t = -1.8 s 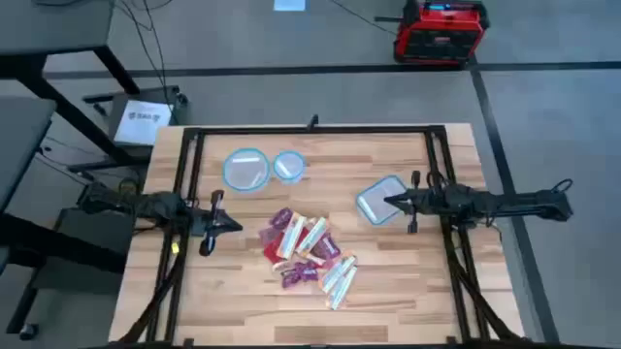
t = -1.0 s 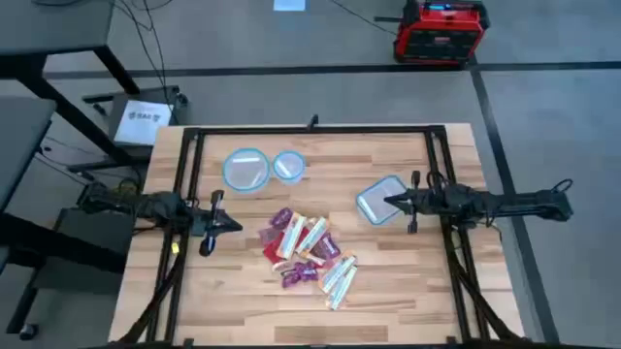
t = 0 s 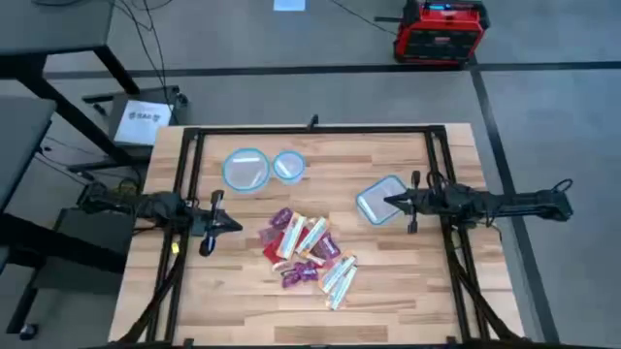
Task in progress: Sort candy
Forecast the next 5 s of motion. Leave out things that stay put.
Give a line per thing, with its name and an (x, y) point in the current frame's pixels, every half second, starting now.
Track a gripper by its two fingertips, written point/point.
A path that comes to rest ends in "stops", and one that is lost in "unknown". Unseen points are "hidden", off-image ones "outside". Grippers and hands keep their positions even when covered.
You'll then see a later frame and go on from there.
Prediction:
left gripper: (243, 229)/(243, 227) (243, 229)/(243, 227) (243, 229)/(243, 227) (243, 229)/(243, 227) (243, 229)/(243, 227) (243, 229)/(243, 227) (243, 229)/(243, 227) (243, 229)/(243, 227) (243, 229)/(243, 227) (249, 222)/(249, 220) (258, 213)/(258, 211)

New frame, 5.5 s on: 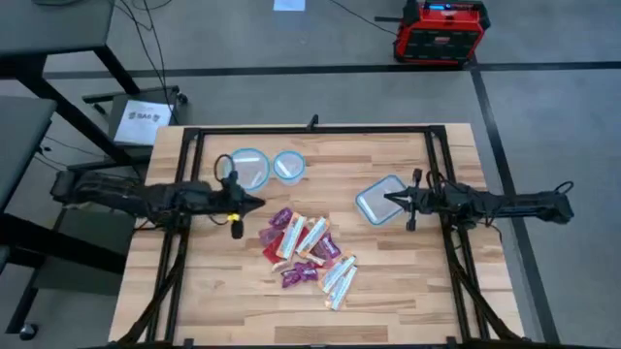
rectangular container with blue-rimmed lid: (382, 201) (382, 201) (382, 201) (382, 201) (376, 200) (365, 200) (361, 200) (362, 200) (362, 203) stops
left gripper: (266, 204)/(266, 202) (280, 205)/(280, 203) (283, 201)/(283, 199) (286, 200)/(286, 198) (289, 199)/(289, 197) (301, 201)/(301, 200) (329, 206)/(329, 205) (338, 212)/(338, 210) (335, 211)/(335, 209) (340, 215)/(340, 213) (348, 221)/(348, 219)
right gripper: (383, 197)/(383, 195) (383, 198)/(383, 196) (385, 189)/(385, 187) (382, 201)/(382, 199) (372, 211)/(372, 209) (357, 206)/(357, 204) (360, 200)/(360, 198) (370, 202)/(370, 200) (369, 209)/(369, 207) (371, 210)/(371, 208) (375, 209)/(375, 207)

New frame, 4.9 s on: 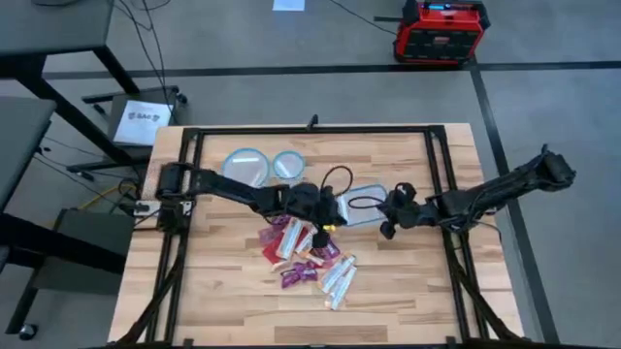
left gripper: (347, 224)/(347, 222) (348, 207)/(348, 206) (357, 213)/(357, 211) (361, 215)/(362, 213) (360, 226)/(361, 224) (364, 225)/(365, 223) (369, 225)/(370, 223) (365, 222)/(366, 220) (359, 219)/(360, 217) (354, 217)/(355, 215) (351, 219)/(352, 217)
right gripper: (376, 207)/(376, 206) (370, 217)/(370, 215) (379, 245)/(379, 243) (376, 241)/(379, 235) (372, 238)/(379, 231) (371, 239)/(378, 231) (369, 240)/(377, 232) (366, 241)/(373, 232) (363, 241)/(368, 233) (363, 242)/(366, 234) (370, 244)/(374, 238)

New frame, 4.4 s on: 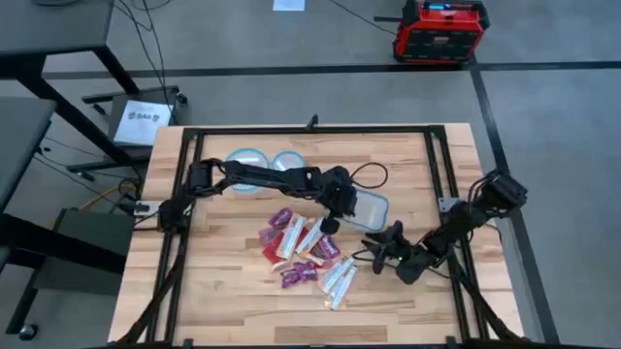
rectangular container with blue-rimmed lid: (362, 210) (358, 213) (353, 215) (354, 214) (355, 214) (353, 219) (351, 220) (354, 218) stops
left gripper: (354, 216)/(355, 214) (352, 219)/(353, 217) (349, 221)/(350, 219) (351, 222)/(352, 220) (353, 224)/(354, 222) (351, 230)/(352, 228) (352, 231)/(353, 229) (355, 226)/(356, 225) (357, 225)/(358, 223) (355, 225)/(356, 223) (342, 219)/(343, 217)
right gripper: (361, 241)/(365, 234) (369, 244)/(372, 237) (376, 246)/(379, 240) (367, 242)/(372, 236) (362, 239)/(367, 232) (370, 240)/(375, 235) (360, 243)/(365, 236) (356, 252)/(357, 246) (362, 255)/(362, 249) (364, 252)/(364, 247) (360, 247)/(360, 242)

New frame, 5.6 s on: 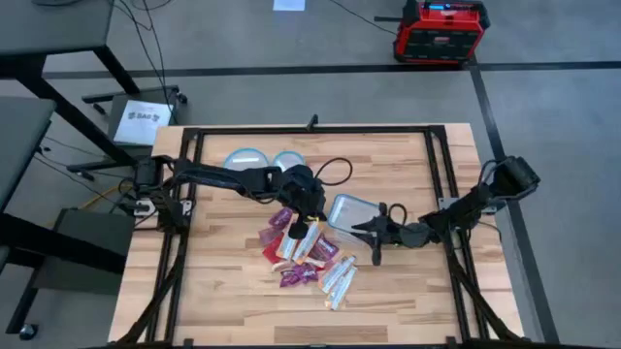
left gripper: (326, 221)/(327, 219) (326, 219)/(327, 217) (332, 211)/(333, 209) (338, 203)/(339, 201) (338, 207)/(339, 205) (334, 220)/(335, 218) (335, 193)/(336, 191) (323, 218)/(324, 216) (329, 202)/(330, 200) (342, 212)/(343, 210) (353, 223)/(354, 221)
right gripper: (350, 233)/(351, 227) (349, 222)/(353, 211) (355, 224)/(359, 213) (361, 225)/(365, 214) (368, 223)/(373, 210) (376, 218)/(381, 204) (370, 223)/(374, 214) (371, 224)/(375, 215) (375, 242)/(377, 232) (374, 250)/(375, 239) (369, 252)/(371, 242)

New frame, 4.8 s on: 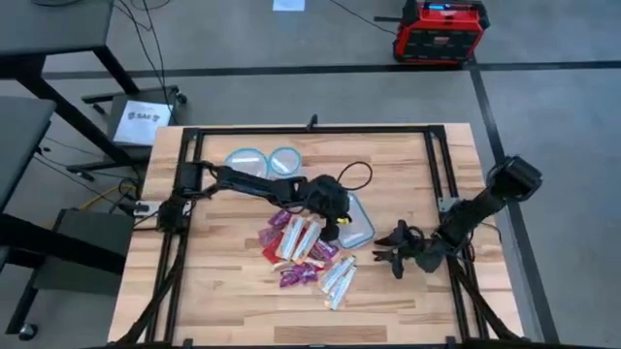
left gripper: (350, 222)/(351, 220) (357, 224)/(358, 222) (358, 223)/(359, 221) (346, 225)/(347, 223) (335, 228)/(336, 226) (331, 230)/(332, 228) (332, 231)/(333, 229) (333, 229)/(334, 227) (334, 218)/(335, 216) (335, 219)/(336, 217) (335, 212)/(336, 210)
right gripper: (373, 253)/(374, 242) (363, 251)/(367, 242) (358, 251)/(361, 242) (359, 247)/(361, 237) (361, 243)/(362, 232) (365, 233)/(365, 222) (371, 218)/(369, 209) (371, 219)/(368, 210) (371, 219)/(369, 210) (371, 216)/(372, 207) (371, 217)/(375, 207)

